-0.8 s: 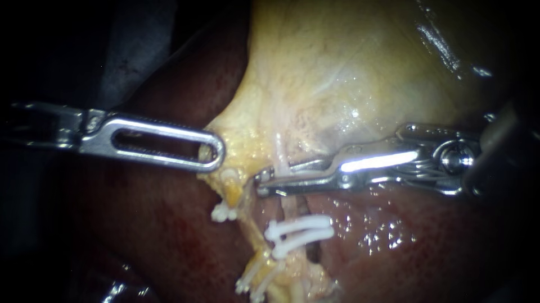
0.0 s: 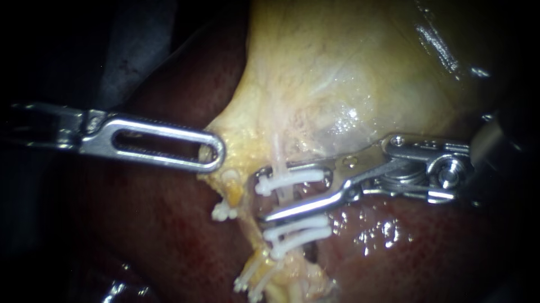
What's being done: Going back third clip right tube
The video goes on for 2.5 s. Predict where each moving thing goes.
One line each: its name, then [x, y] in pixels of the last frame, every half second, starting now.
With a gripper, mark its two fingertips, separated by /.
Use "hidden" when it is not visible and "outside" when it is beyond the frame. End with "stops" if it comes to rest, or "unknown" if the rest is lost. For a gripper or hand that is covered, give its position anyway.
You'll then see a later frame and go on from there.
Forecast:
white surgical clip: [289, 180] [290, 180] [291, 181] [293, 182] [304, 182] [321, 181]
yellow gallbladder: [357, 84] [357, 84] [358, 84] [360, 85] [367, 86] [378, 86]
left gripper: [224, 154]/[219, 151] [224, 154]/[219, 151] [225, 155]/[219, 152] [226, 156]/[221, 153] [241, 160]/[236, 157] [277, 176]/[271, 172]
right gripper: [252, 177]/[261, 219] [275, 168]/[287, 214] [302, 153]/[314, 203] [333, 131]/[344, 184] [345, 123]/[358, 179] [347, 126]/[359, 182]

